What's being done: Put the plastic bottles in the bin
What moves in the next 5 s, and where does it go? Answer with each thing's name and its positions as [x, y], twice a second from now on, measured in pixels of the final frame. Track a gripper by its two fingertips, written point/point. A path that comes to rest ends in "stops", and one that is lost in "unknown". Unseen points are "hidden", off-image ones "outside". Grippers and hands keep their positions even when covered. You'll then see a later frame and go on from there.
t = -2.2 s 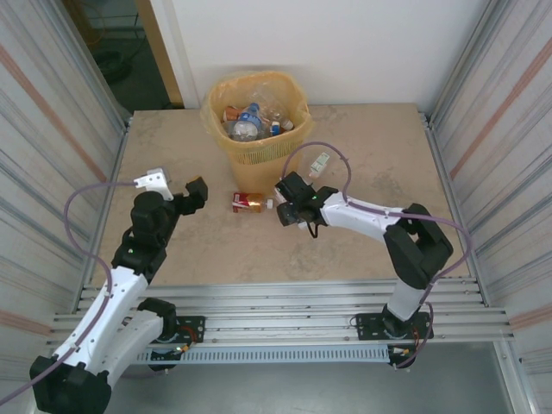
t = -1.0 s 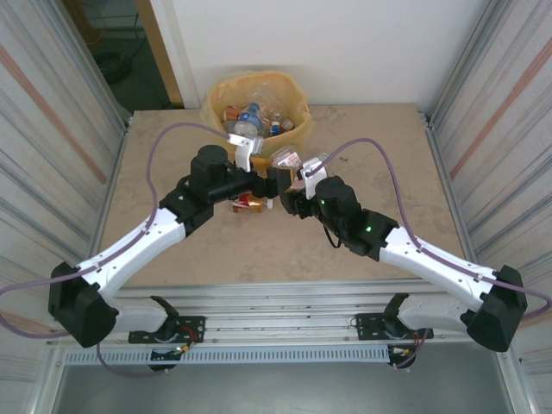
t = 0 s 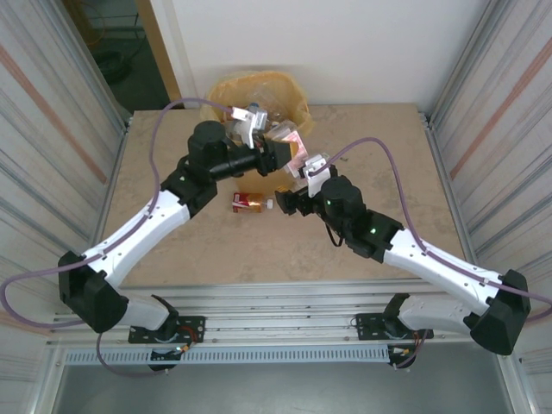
clear bottle with pink label: [292, 150] [272, 106] [259, 96] [261, 107] [256, 115] [268, 116] stops
robot's left gripper: [288, 141]/[296, 146] [261, 86]/[271, 89] [252, 87]/[261, 87] [253, 101]/[262, 101] [236, 105]/[255, 106] [235, 104]/[260, 108] [233, 100]/[261, 105] [203, 113]/[237, 121] [181, 160]/[213, 159] [185, 161]/[216, 159] [189, 162]/[219, 159]
robot's right gripper: [281, 185]/[313, 168] [297, 184]/[331, 171] [303, 185]/[338, 174] [306, 184]/[341, 175] [307, 184]/[341, 175] [304, 185]/[339, 176] [319, 176]/[353, 174] [332, 169]/[362, 177] [318, 167]/[344, 176] [309, 164]/[334, 174] [307, 171]/[330, 179]

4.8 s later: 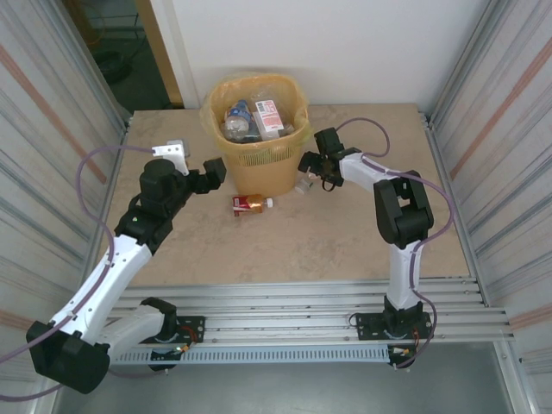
clear bottle with white-green label: [314, 171] [317, 176] [322, 178] [326, 181] [329, 179] [321, 169] [313, 158] [301, 139] [284, 102] [280, 97] [280, 102]
robot's left gripper: [188, 162]/[219, 160] [191, 162]/[221, 159] [192, 162]/[222, 159] [194, 162]/[223, 160] [212, 159]/[238, 158] [272, 143]/[293, 154] [302, 145]/[316, 156] [303, 139]/[313, 146] [274, 81]/[285, 83] [272, 83]/[284, 82] [267, 90]/[283, 89]
robot's right gripper: [306, 166]/[330, 176] [311, 177]/[329, 183] [315, 181]/[329, 185] [319, 187]/[334, 190] [323, 176]/[340, 177] [308, 173]/[326, 169] [297, 172]/[315, 165] [288, 172]/[320, 158] [309, 170]/[344, 160] [329, 176]/[365, 172] [330, 176]/[365, 173]

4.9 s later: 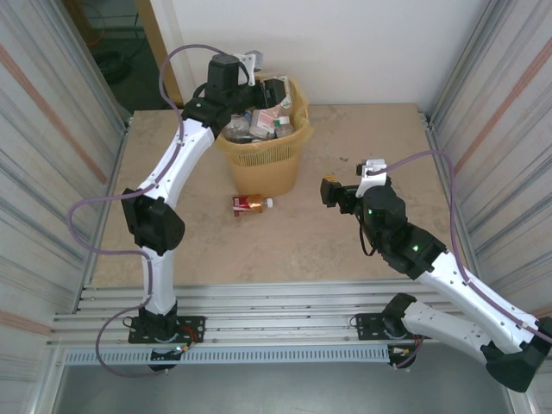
robot's left gripper: [269, 90]/[283, 89] [262, 89]/[282, 90] [253, 76]/[283, 79] [262, 74]/[277, 77] [269, 81]/[282, 84] [266, 89]/[280, 93] [250, 77]/[275, 85] [189, 134]/[221, 137] [159, 186]/[189, 177] [155, 191]/[183, 180] [155, 193]/[183, 181]
robot's right gripper: [331, 176]/[366, 173] [325, 178]/[359, 175] [318, 181]/[352, 176] [319, 180]/[353, 176] [318, 180]/[352, 176] [319, 182]/[352, 178] [302, 192]/[334, 181] [266, 214]/[290, 190] [248, 224]/[263, 197] [242, 218]/[255, 192] [242, 221]/[255, 195]

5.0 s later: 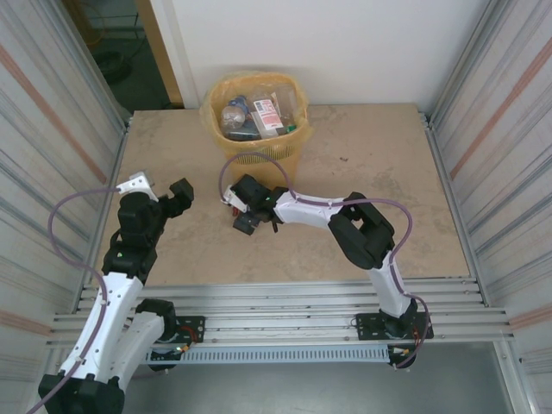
bottle with red and gold label: [249, 205] [243, 209] [241, 219] [248, 205] [254, 191] [264, 181] [274, 171] [278, 166] [277, 155] [268, 110] [254, 100]
robot's left gripper: [155, 193]/[183, 181] [156, 193]/[184, 181] [159, 192]/[186, 180] [164, 192]/[190, 181] [175, 182]/[200, 175] [220, 168]/[243, 172] [265, 160]/[287, 169] [273, 159]/[287, 164] [277, 155]/[288, 159] [259, 101]/[274, 110] [245, 87]/[261, 98]
robot's right gripper: [242, 221]/[255, 195] [242, 225]/[252, 204] [245, 231]/[251, 216] [244, 214]/[255, 200] [253, 203]/[266, 189] [270, 189]/[285, 177] [275, 183]/[290, 171] [275, 181]/[290, 169] [273, 182]/[295, 166] [287, 175]/[319, 159] [304, 174]/[339, 164]

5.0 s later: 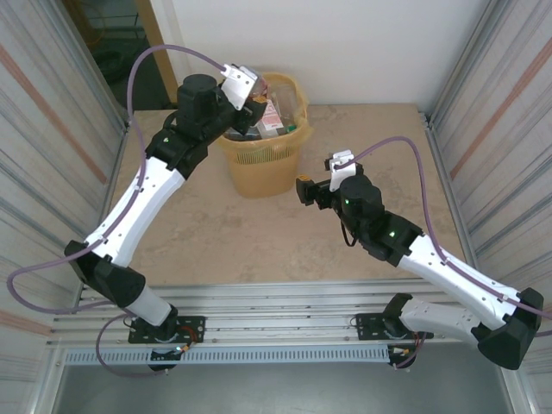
bottle with red and gold label: [254, 100] [252, 109] [250, 117] [249, 125] [250, 130] stops
robot's left gripper: [245, 87]/[261, 98] [240, 104]/[253, 116] [240, 106]/[255, 123] [251, 107]/[270, 128] [244, 114]/[254, 121] [254, 117]/[260, 120] [255, 118]/[265, 122] [239, 105]/[261, 115] [193, 129]/[229, 141] [159, 172]/[197, 177] [152, 190]/[189, 191]
robot's right gripper: [304, 174]/[339, 164] [306, 173]/[341, 165] [307, 173]/[342, 165] [308, 173]/[342, 166] [308, 174]/[342, 167] [308, 176]/[342, 169] [309, 175]/[344, 169] [322, 170]/[358, 166] [337, 170]/[374, 168] [345, 172]/[382, 172] [349, 175]/[386, 176]

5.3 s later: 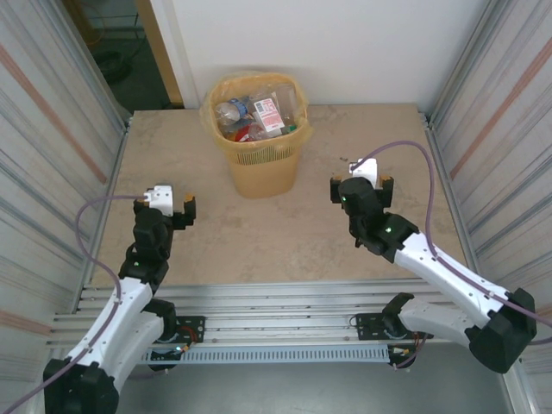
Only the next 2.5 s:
robot's left gripper: [152, 195]/[186, 195] [165, 198]/[197, 201] [173, 195]/[203, 200] [170, 190]/[200, 193] stops
robot's right gripper: [344, 178]/[379, 177] [345, 189]/[378, 188] [366, 193]/[398, 197] [380, 189]/[412, 196] [379, 190]/[409, 196] [377, 195]/[405, 200]

